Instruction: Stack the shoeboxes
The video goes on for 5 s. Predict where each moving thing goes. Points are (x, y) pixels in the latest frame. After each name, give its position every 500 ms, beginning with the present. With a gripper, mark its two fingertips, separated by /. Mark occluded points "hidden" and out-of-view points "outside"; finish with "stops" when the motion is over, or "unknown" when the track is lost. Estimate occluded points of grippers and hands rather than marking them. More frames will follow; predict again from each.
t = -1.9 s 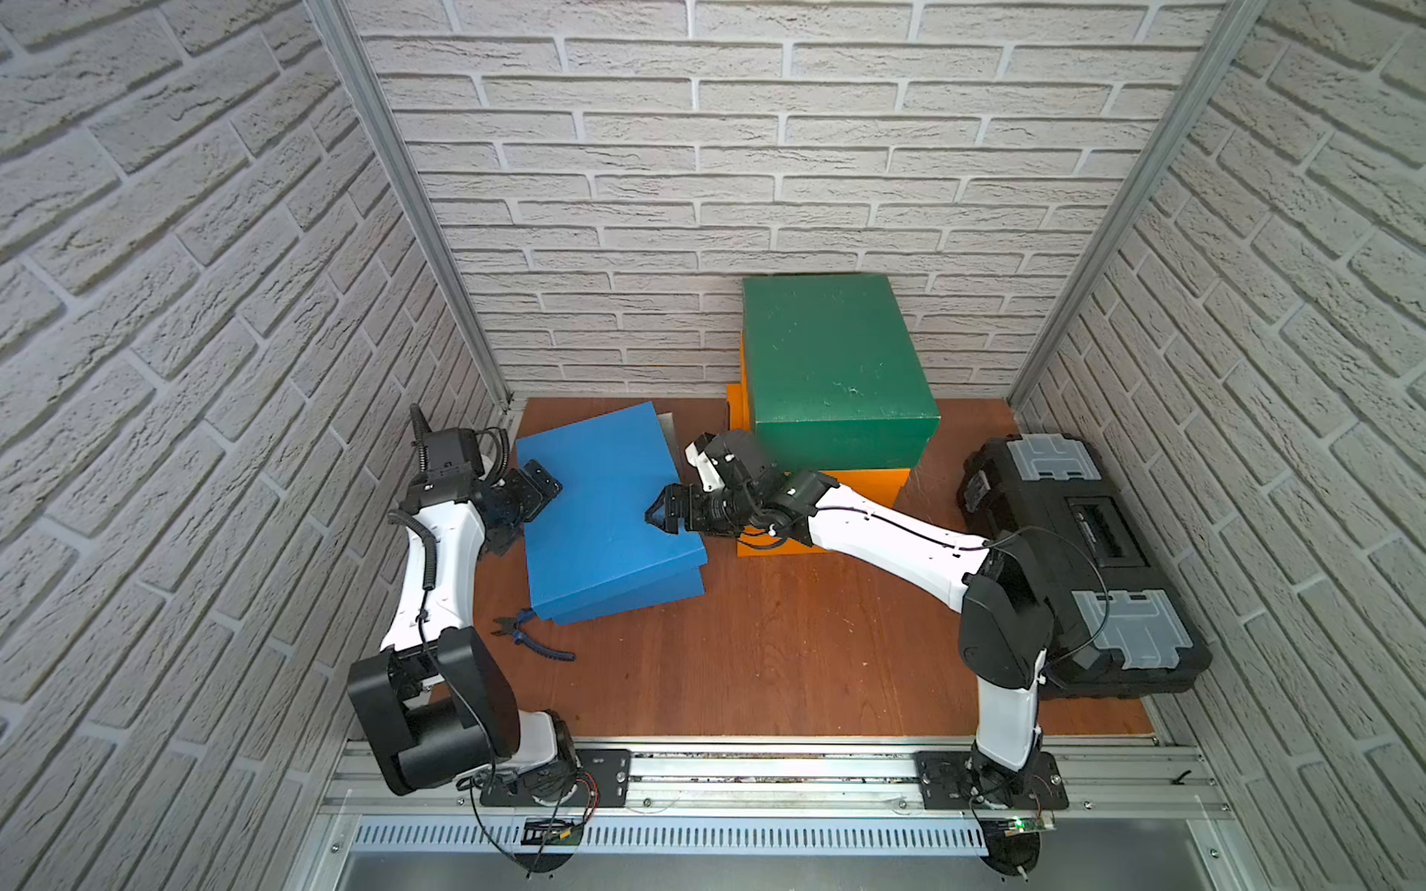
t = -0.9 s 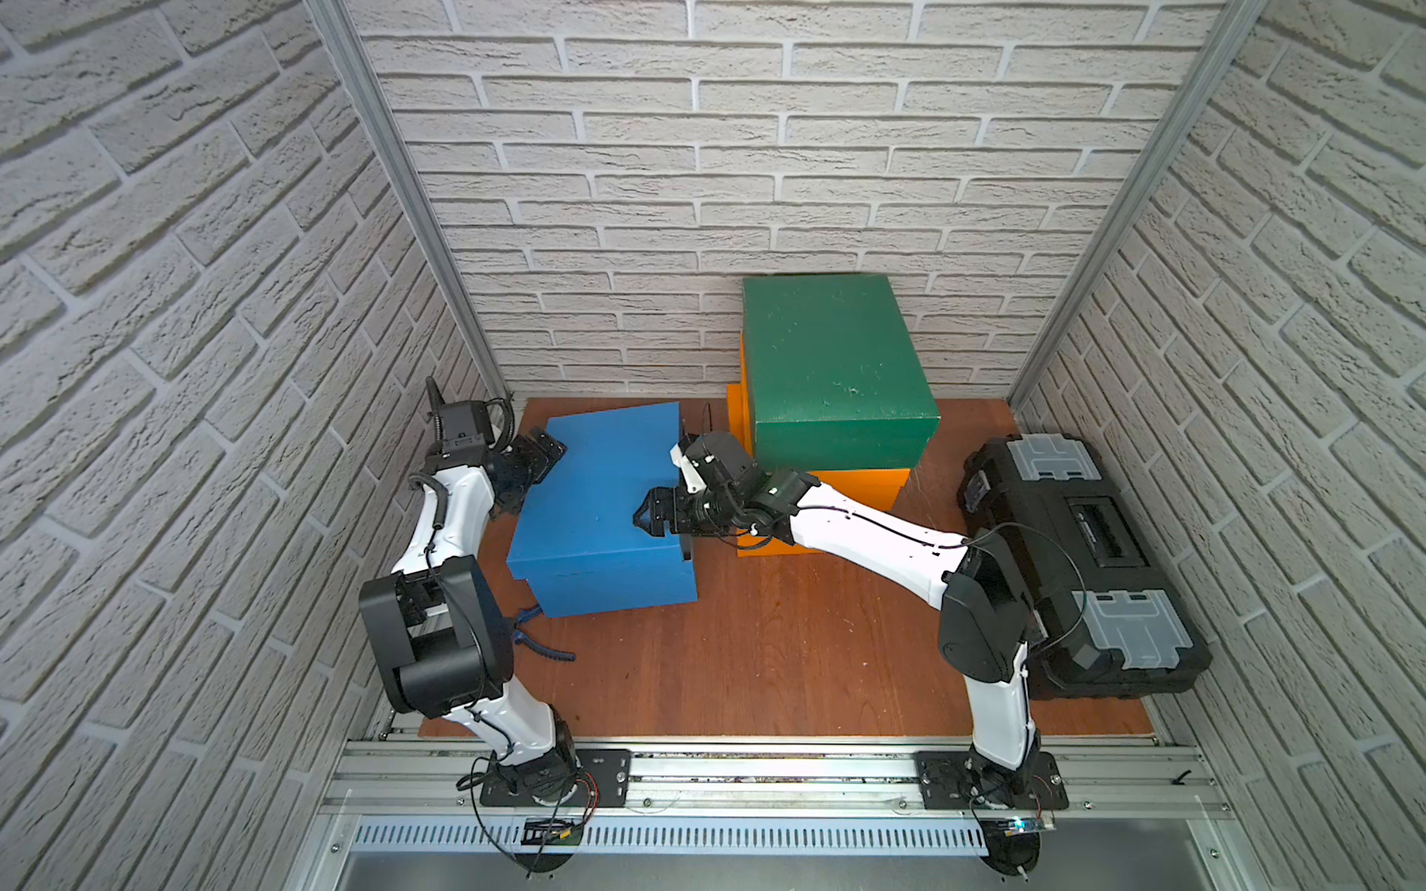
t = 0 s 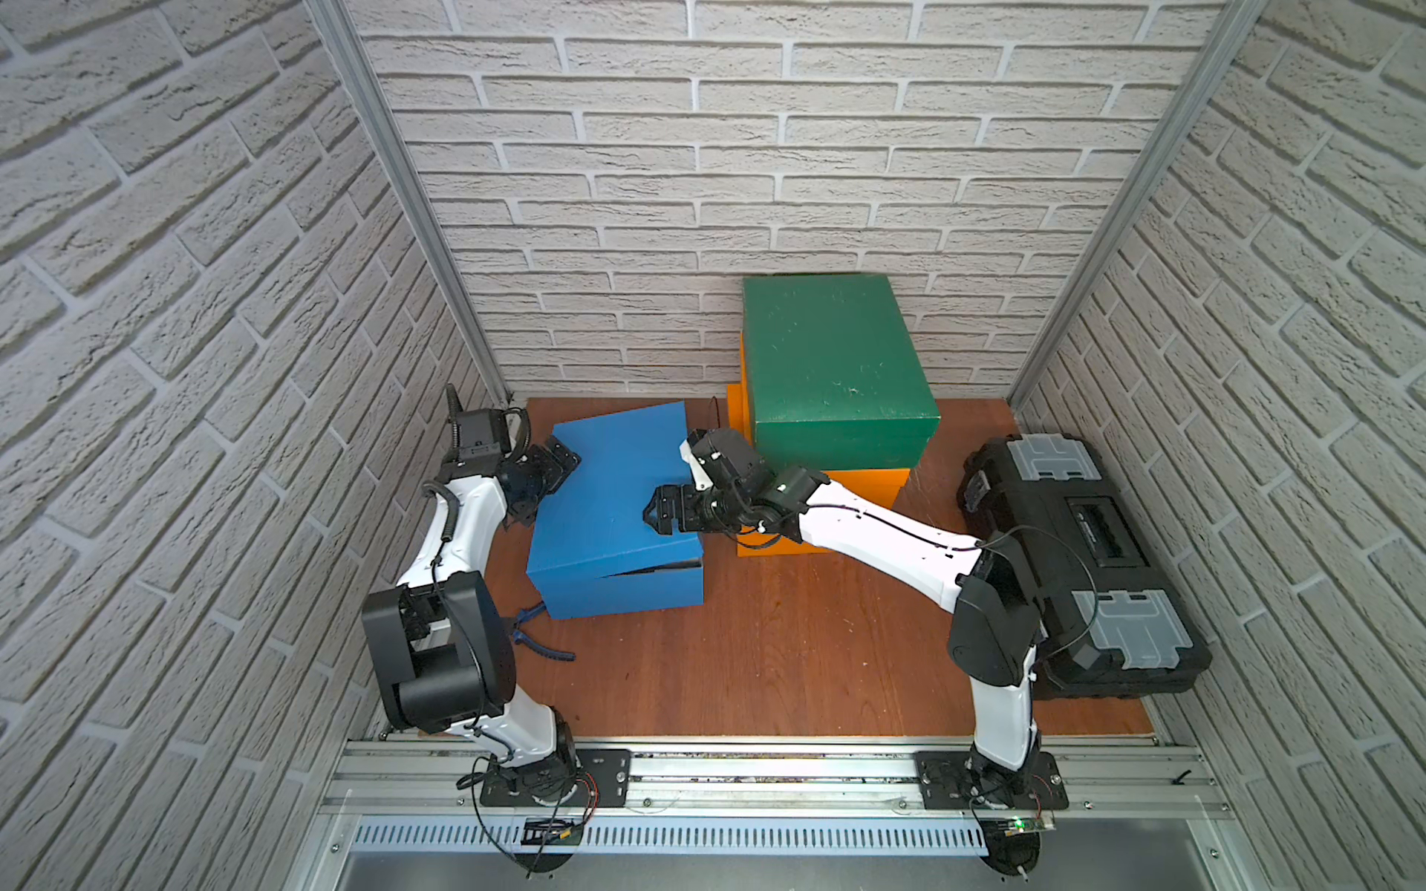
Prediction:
blue shoebox: (617, 512) (622, 510) (623, 510) (624, 510) (627, 517) (622, 508) (615, 477) (615, 421) (633, 371) (680, 334) (738, 311)
robot's left gripper: (547, 501)/(579, 460) (548, 503)/(580, 462) (557, 502)/(588, 463) (561, 505)/(592, 467) (563, 509)/(595, 471) (556, 515)/(587, 473) (538, 486)/(569, 442) (526, 418)/(561, 371) (539, 367)/(578, 320) (576, 320)/(622, 275) (635, 283)/(684, 241)
robot's right gripper: (648, 513)/(697, 513) (661, 511)/(710, 512) (659, 528)/(702, 535) (655, 527)/(695, 540) (662, 532)/(698, 542) (663, 523)/(692, 528) (655, 495)/(685, 497) (660, 445)/(692, 447) (680, 409)/(713, 411) (718, 388)/(753, 389) (778, 374)/(811, 377)

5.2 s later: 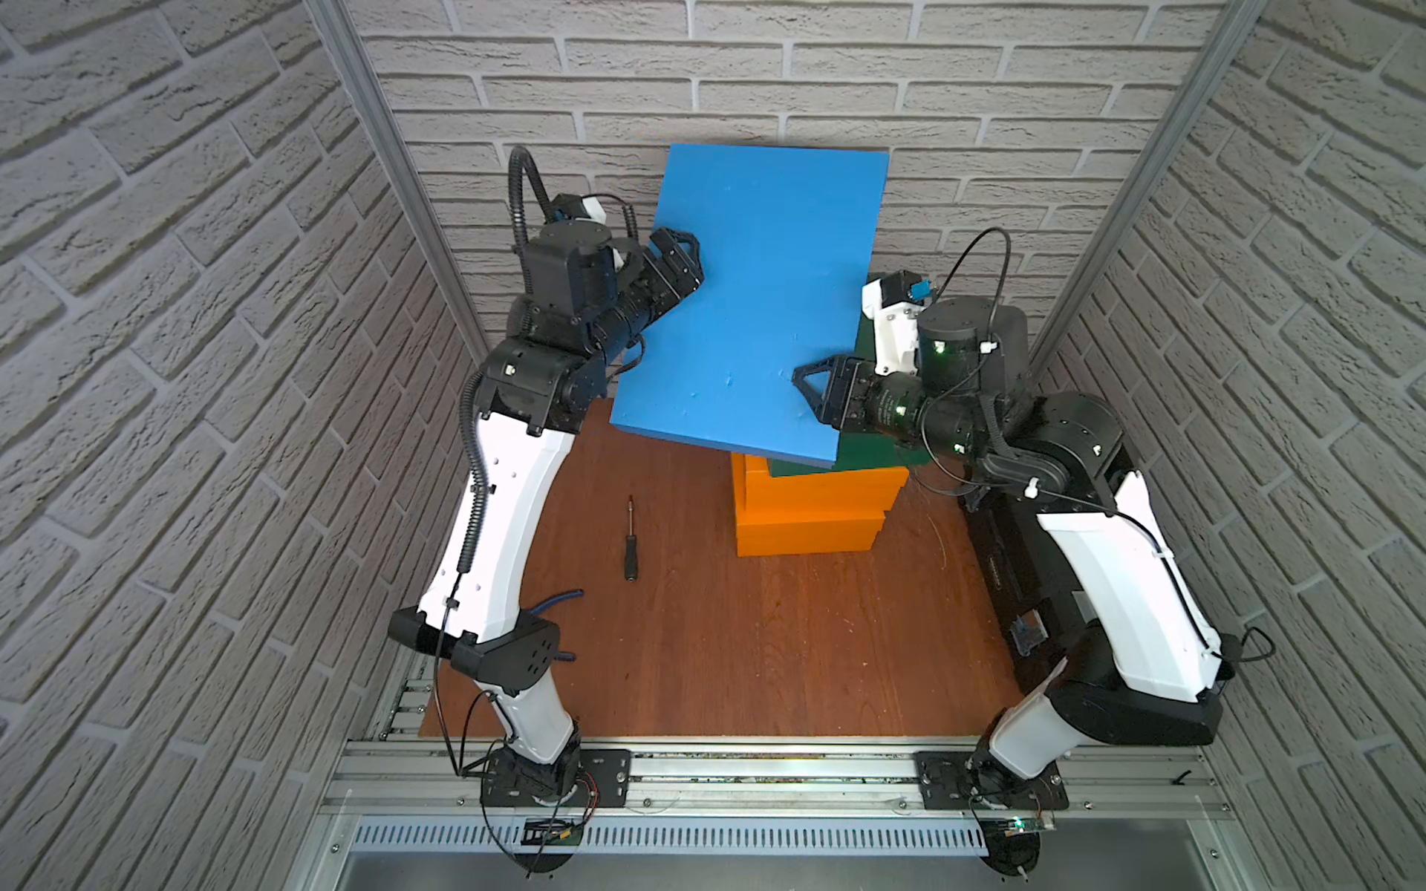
blue shoebox: (753, 314) (792, 314) (804, 310) (809, 313) (813, 317) (813, 314) stops
robot's left gripper: (653, 284)/(702, 244) (708, 288)/(752, 250) (711, 285)/(755, 243) (723, 270)/(764, 226) (692, 278)/(733, 235) (692, 311)/(729, 270) (706, 312)/(741, 271) (730, 299)/(766, 259) (731, 299)/(768, 259) (717, 299)/(754, 259) (697, 296)/(733, 254)
robot's right gripper: (793, 377)/(824, 380) (841, 362)/(865, 370) (860, 340)/(875, 353) (888, 324)/(898, 339) (906, 310)/(918, 337) (919, 293)/(936, 322) (1006, 344)/(1007, 345) (1005, 381)/(1007, 382) (957, 401)/(959, 401) (902, 414)/(903, 414) (961, 358)/(962, 358)

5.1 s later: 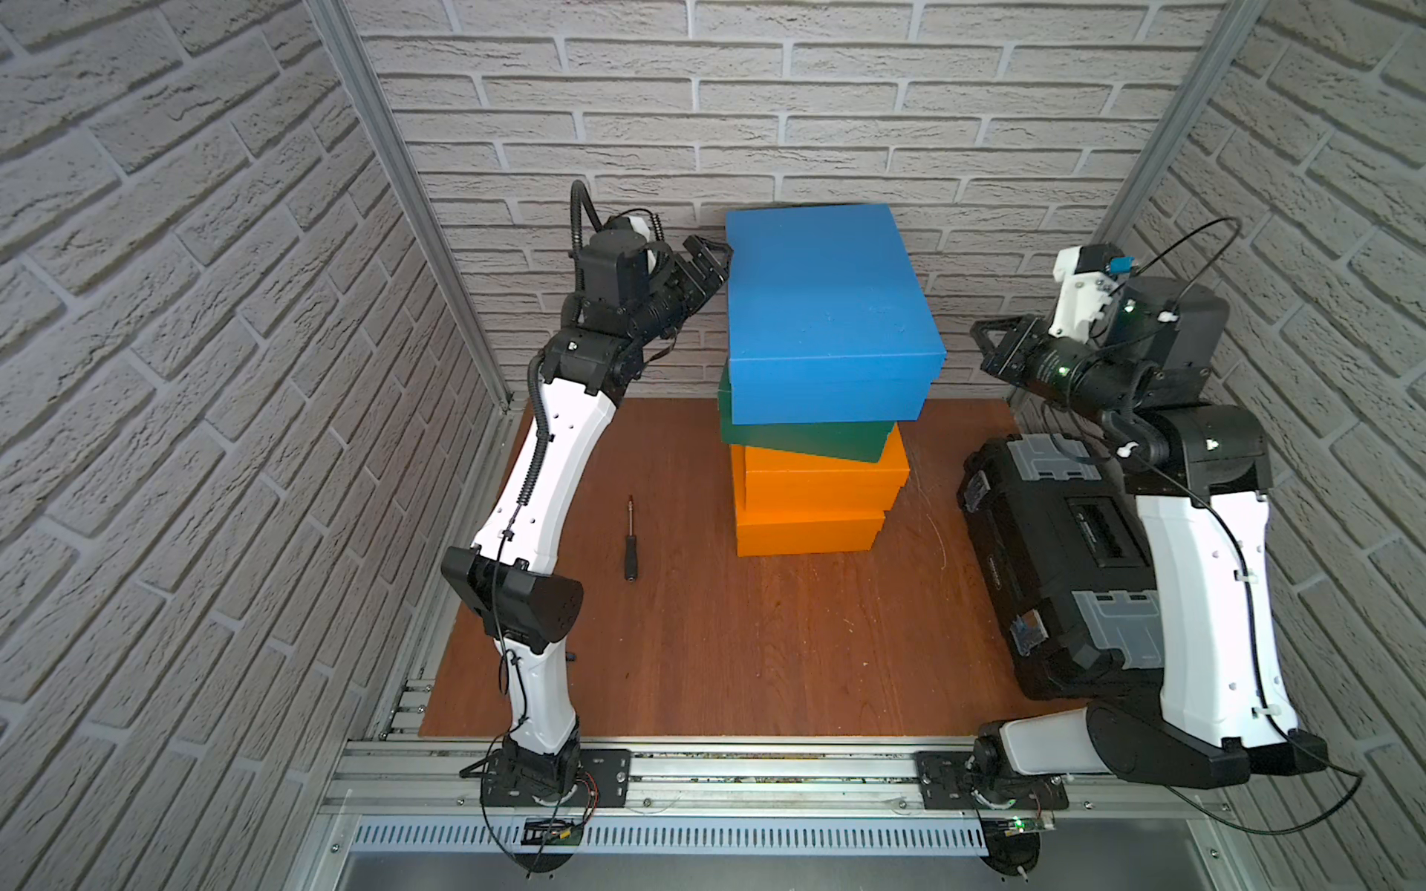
blue shoebox: (824, 314) (827, 316) (829, 316) (829, 316) (829, 316) (829, 316) (818, 316) (799, 317) (799, 324) (814, 340) (822, 351)
green shoebox: (816, 365) (816, 365) (816, 365) (816, 365) (816, 365) (816, 365) (806, 365) (788, 366) (787, 372) (801, 385) (806, 396)
orange shoebox: (813, 425) (813, 425) (813, 425) (813, 425) (813, 425) (813, 425) (805, 424) (790, 424) (789, 430) (801, 442) (808, 458)
orange shoebox: (802, 472) (802, 472) (802, 472) (802, 472) (802, 472) (802, 472) (799, 471) (789, 471) (787, 476) (797, 489) (802, 505)
robot's left gripper: (694, 291)/(730, 249) (691, 295)/(728, 254) (682, 303)/(718, 262) (623, 354)/(654, 318) (647, 401)/(678, 366) (658, 446)/(684, 412) (673, 470)/(696, 435) (699, 484)/(720, 450) (696, 504)/(716, 468) (704, 519)/(725, 483) (702, 542)/(726, 506)
robot's right gripper: (974, 328)/(975, 329) (883, 311)/(884, 312) (901, 319)/(902, 320) (985, 387)/(987, 388) (939, 433)/(940, 434) (909, 468)/(910, 469) (872, 488)/(873, 489) (849, 495)/(850, 495) (845, 523)/(846, 523) (857, 547)/(858, 548) (868, 563)/(870, 563)

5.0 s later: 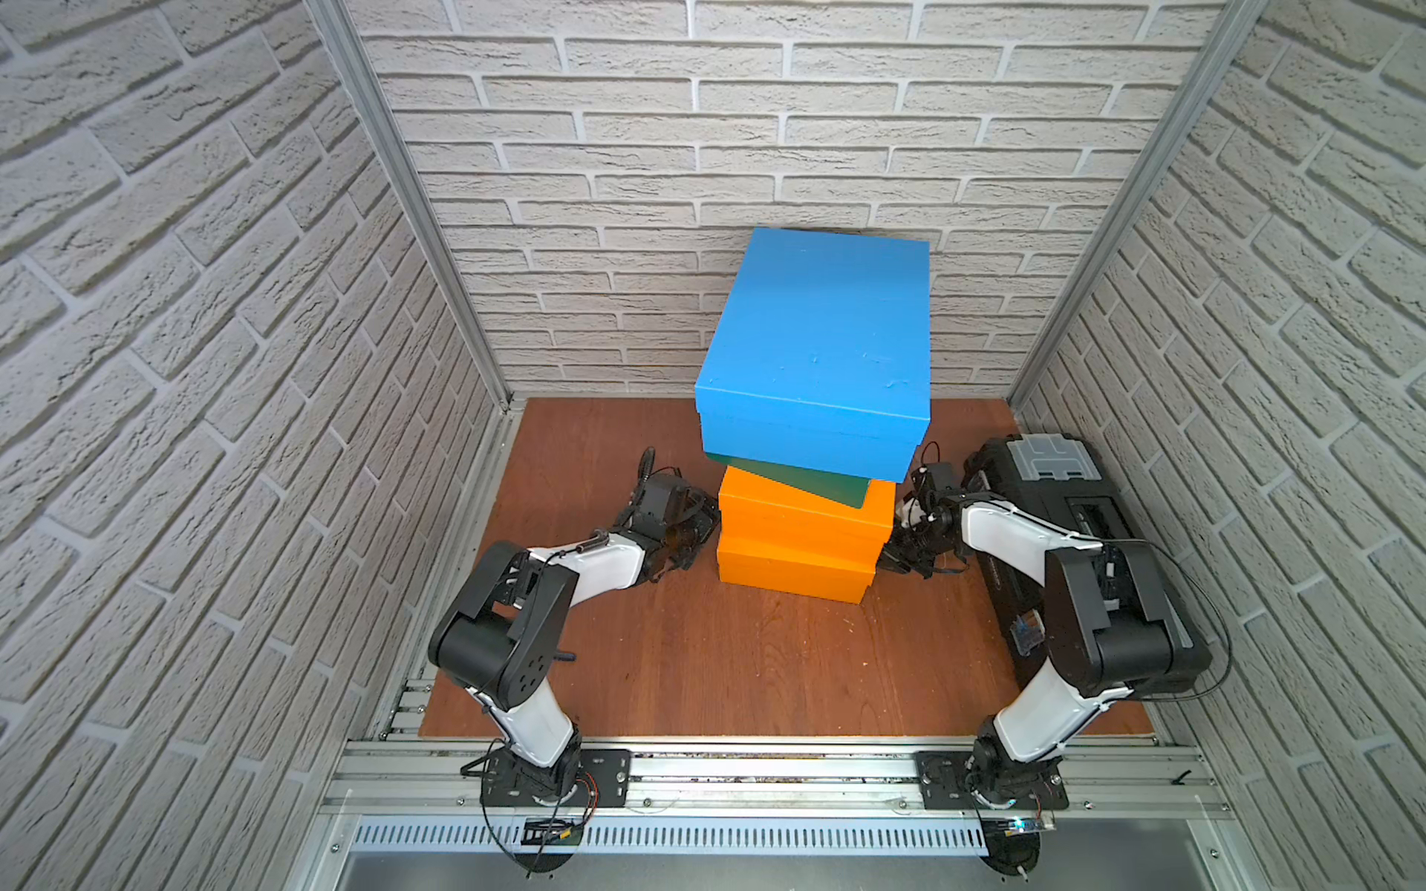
robot's left gripper: (702, 544)/(726, 508) (686, 557)/(716, 522) (693, 554)/(723, 520) (692, 563)/(722, 529) (677, 580)/(709, 545) (646, 550)/(678, 513) (671, 557)/(706, 526) (686, 551)/(703, 536) (699, 549)/(717, 535) stops
robot's right gripper: (870, 563)/(871, 564) (889, 528)/(891, 529) (876, 491)/(877, 492) (859, 500)/(860, 501) (863, 535)/(865, 536) (901, 509)/(902, 509) (888, 510)/(889, 511) (877, 522)/(878, 523) (878, 522)/(880, 523) stops

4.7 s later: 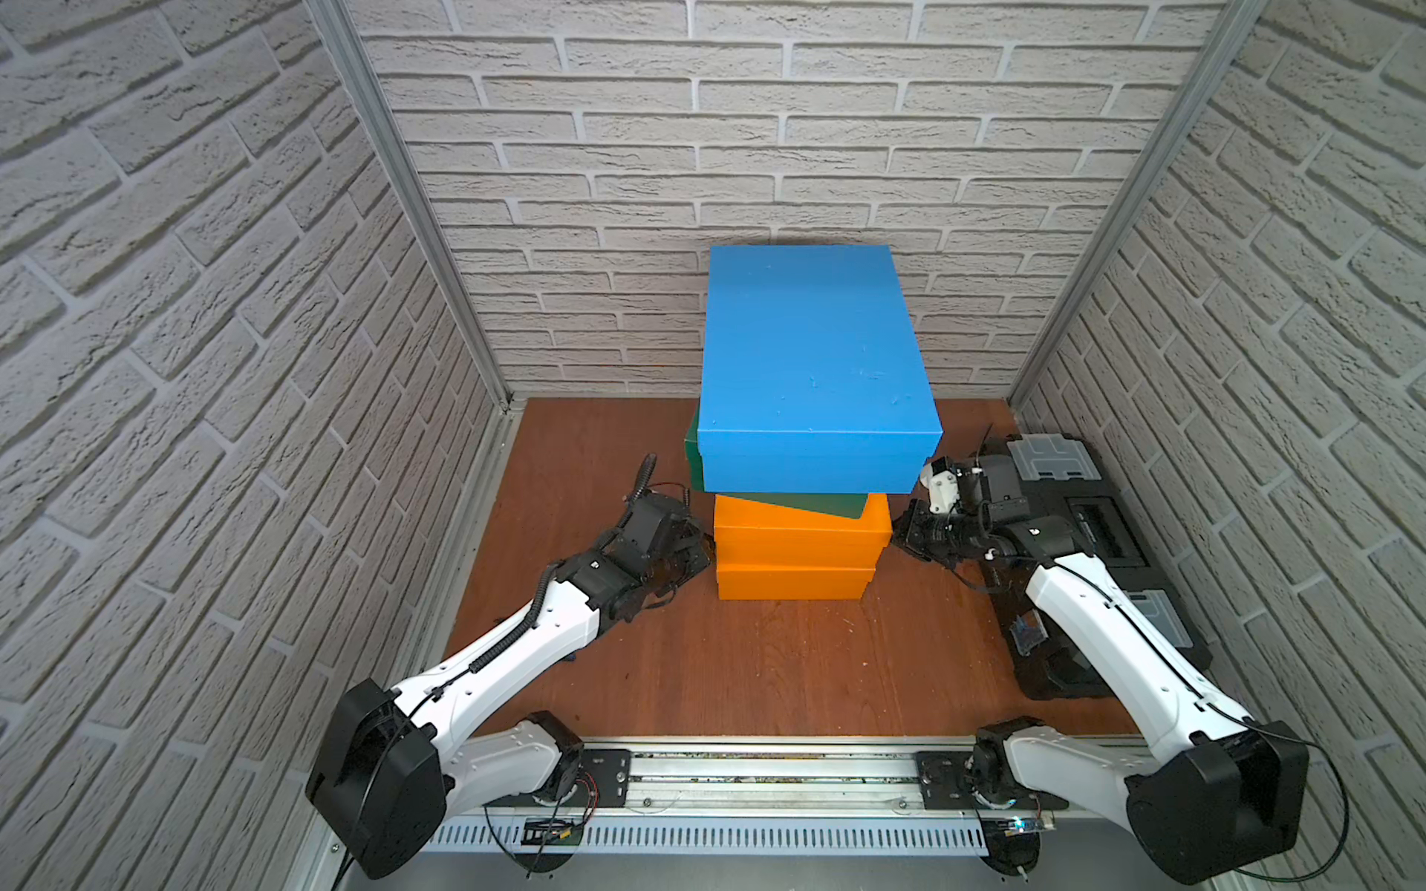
blue shoebox: (811, 368) (814, 370) (816, 372) (816, 372) (816, 372) (816, 372) (817, 373) (823, 380) (830, 386) stops
robot's left gripper: (696, 556)/(714, 542) (697, 559)/(716, 545) (698, 563)/(717, 549) (697, 563)/(717, 549) (665, 550)/(683, 535) (639, 487)/(654, 468) (684, 456)/(700, 440) (698, 467)/(716, 451) (702, 475)/(720, 459) stops
robot's right gripper: (880, 532)/(882, 533) (882, 533)/(883, 534) (885, 538)/(887, 538) (881, 532)/(882, 533) (907, 504)/(908, 505) (901, 464)/(902, 464) (880, 448)/(881, 448) (889, 447)/(890, 447) (898, 458)/(899, 458) stops

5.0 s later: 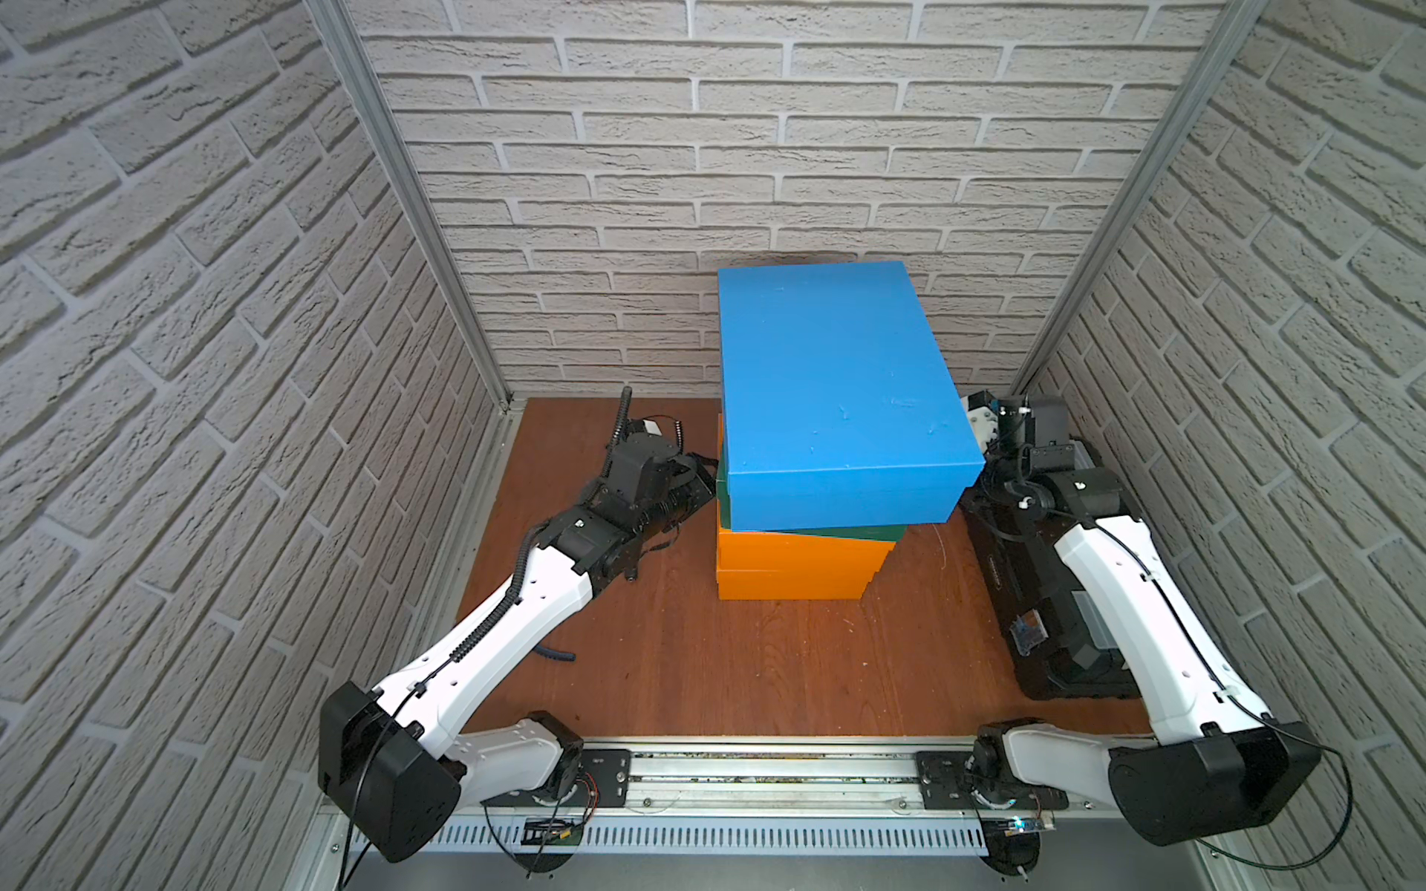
blue shoebox: (835, 394) (829, 392) (829, 392) (829, 392) (829, 392) (829, 392) (829, 388) (828, 377) (825, 366) stops
robot's left gripper: (703, 482)/(722, 467) (703, 484)/(722, 469) (700, 485)/(720, 468) (698, 485)/(718, 469) (668, 480)/(688, 463) (670, 455)/(692, 439) (692, 433)/(717, 418) (695, 415)/(720, 400) (695, 404)/(720, 388) stops
robot's right gripper: (902, 466)/(903, 466) (899, 460)/(901, 461) (900, 459)/(901, 460) (900, 462)/(901, 462) (938, 457)/(939, 458) (969, 443)/(970, 444) (930, 433)/(931, 434) (923, 416)/(924, 417) (918, 404)/(919, 405) stops

